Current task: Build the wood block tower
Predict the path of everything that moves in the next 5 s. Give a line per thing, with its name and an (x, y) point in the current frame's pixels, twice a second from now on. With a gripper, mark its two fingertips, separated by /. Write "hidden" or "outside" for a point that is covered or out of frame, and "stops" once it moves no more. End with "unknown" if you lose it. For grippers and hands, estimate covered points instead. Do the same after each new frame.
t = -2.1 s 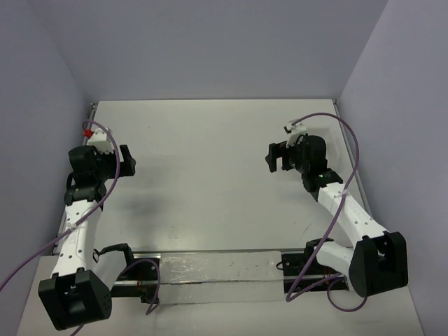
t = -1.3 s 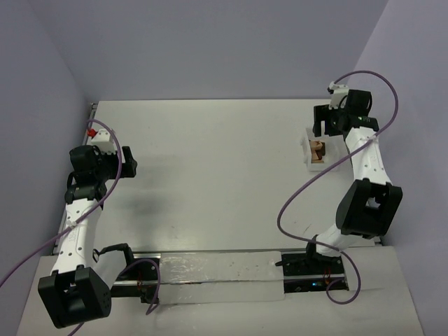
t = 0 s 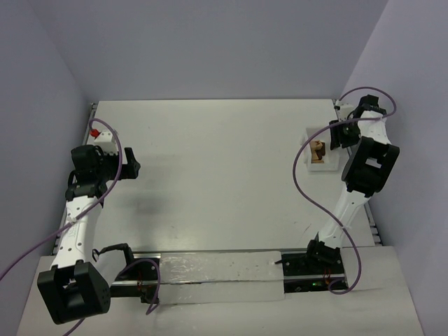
white plastic bin: (321, 149) (323, 148) (321, 145) (295, 133) (252, 140) (228, 148) (222, 153) (219, 160) (216, 161) (214, 162) (218, 160)
long light wood block: (316, 147) (318, 146) (316, 143) (289, 133) (262, 139) hidden hidden hidden hidden hidden hidden
light wood cube with letter: (320, 145) (321, 144) (320, 141) (295, 131) (269, 135) hidden hidden hidden hidden hidden hidden
light wood cube: (314, 156) (316, 155) (315, 153) (290, 145) (265, 149) hidden hidden hidden (202, 204) hidden (203, 204)
red-orange wood block: (312, 144) (314, 144) (312, 140) (282, 129) (255, 132) hidden hidden hidden hidden hidden hidden
long dark brown block: (323, 149) (323, 148) (322, 144) (298, 132) (272, 133) hidden hidden hidden (190, 191) stops
small dark brown block: (320, 156) (321, 155) (319, 152) (296, 142) (270, 145) hidden hidden hidden hidden hidden (185, 213)
robot's left gripper: (116, 164)/(139, 165) (117, 165)/(139, 165) (117, 165)/(139, 165) (115, 165)/(138, 164) (110, 164)/(133, 160) (107, 164)/(130, 160) stops
robot's right gripper: (331, 149)/(342, 147) (330, 148)/(336, 147) (327, 152)/(330, 151) (301, 112)/(304, 110) (261, 142)/(263, 139) (242, 147)/(243, 145) (228, 148)/(229, 145) (222, 153)/(221, 152) (216, 154)/(215, 152) stops

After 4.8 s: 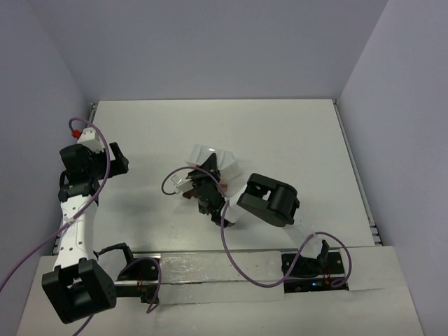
white plastic bin: (214, 162) (223, 156) (234, 149) (245, 141) (281, 142) (319, 144) (326, 144) stops
robot's left gripper: (104, 165)/(127, 160) (104, 165)/(127, 160) (104, 165)/(127, 160) (106, 164)/(129, 160) (107, 162)/(130, 159) (108, 162)/(131, 159) (108, 162)/(131, 159) (108, 162)/(131, 159) (109, 162)/(131, 159) (114, 161)/(136, 160) (124, 162)/(142, 165)
robot's right gripper: (215, 154)/(214, 153) (222, 149)/(222, 148) (240, 140)/(239, 138) (258, 130)/(261, 127) (307, 140)/(310, 139) (331, 145)/(333, 145) (334, 146)/(337, 146) (331, 147)/(339, 146) (325, 141)/(345, 139) (288, 120)/(308, 106) (228, 185)/(234, 164)

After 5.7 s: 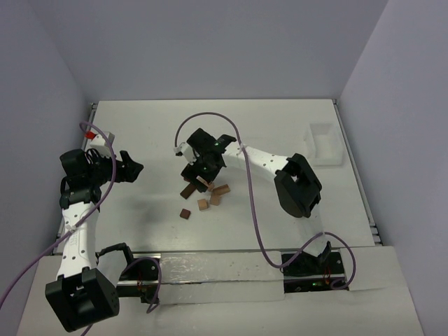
light wood cube with letter: (209, 185) (209, 185) (209, 185) (209, 185) (209, 185) (208, 185) (208, 186) (209, 188) (214, 188) (219, 183) (220, 178)
robot's right gripper: (200, 192)/(210, 176) (198, 194)/(208, 179) (198, 193)/(209, 178) (199, 187)/(212, 170) (200, 192)/(212, 178) (199, 190)/(208, 180) (201, 190)/(208, 182) (201, 189)/(207, 183) (209, 191)/(216, 186) (215, 178)/(224, 176) (213, 176)/(222, 175)

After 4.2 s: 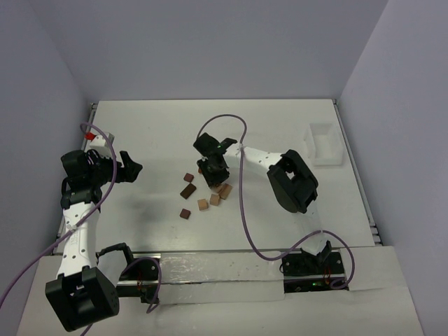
light wood cube with letter: (218, 187) (220, 181) (219, 178) (217, 177) (217, 176) (217, 176) (217, 176) (217, 176) (217, 176) hidden hidden
robot's right gripper: (211, 186)/(219, 183) (215, 175)/(224, 174) (213, 175)/(221, 175) (203, 175)/(224, 174) (211, 177)/(228, 167) (231, 176)/(230, 155) (227, 177)/(221, 157) (221, 181)/(215, 162) (220, 184)/(214, 165) stops

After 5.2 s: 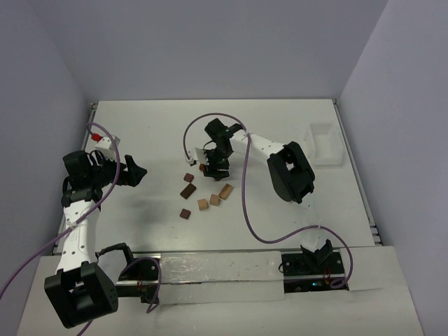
robot's right gripper: (217, 180)/(213, 167) (213, 171)/(212, 157) (213, 167)/(214, 154) (216, 170)/(216, 157) (216, 172)/(215, 158) (218, 176)/(216, 157) (215, 170)/(214, 150) (221, 156)/(229, 134) (230, 184)/(241, 167) (225, 197)/(235, 179) (223, 202)/(234, 184)

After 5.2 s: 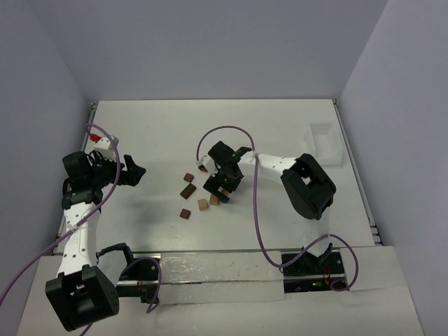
long light wood block: (226, 191) (226, 190) hidden hidden hidden hidden hidden hidden hidden hidden (218, 162)
robot's right gripper: (223, 202)/(234, 184) (223, 198)/(231, 185) (230, 182)/(232, 167) (225, 160)/(223, 146) (223, 164)/(221, 151) (221, 169)/(219, 156) (219, 169)/(218, 155) (219, 168)/(217, 154) (219, 169)/(217, 155) (219, 169)/(217, 155) (218, 172)/(216, 154)

